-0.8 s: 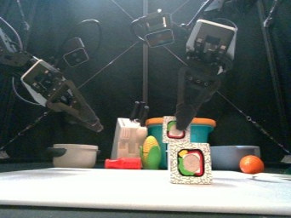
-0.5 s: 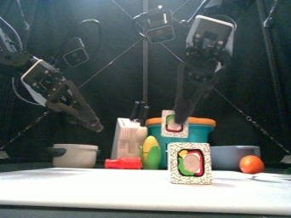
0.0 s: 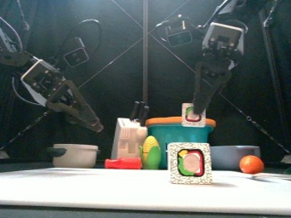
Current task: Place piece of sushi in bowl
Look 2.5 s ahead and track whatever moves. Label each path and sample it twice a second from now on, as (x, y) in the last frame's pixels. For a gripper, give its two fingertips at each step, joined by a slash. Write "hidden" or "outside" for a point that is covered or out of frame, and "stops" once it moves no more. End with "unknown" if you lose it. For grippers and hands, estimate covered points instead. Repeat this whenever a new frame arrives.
toy sushi piece: (194, 115) (208, 118) (216, 124) (214, 133) (215, 141) (216, 146)
right gripper: (197, 114)/(195, 116) (211, 117)/(209, 119) (218, 122)/(216, 124) (215, 132)/(212, 133) (216, 138)/(213, 139) (216, 141)/(214, 142)

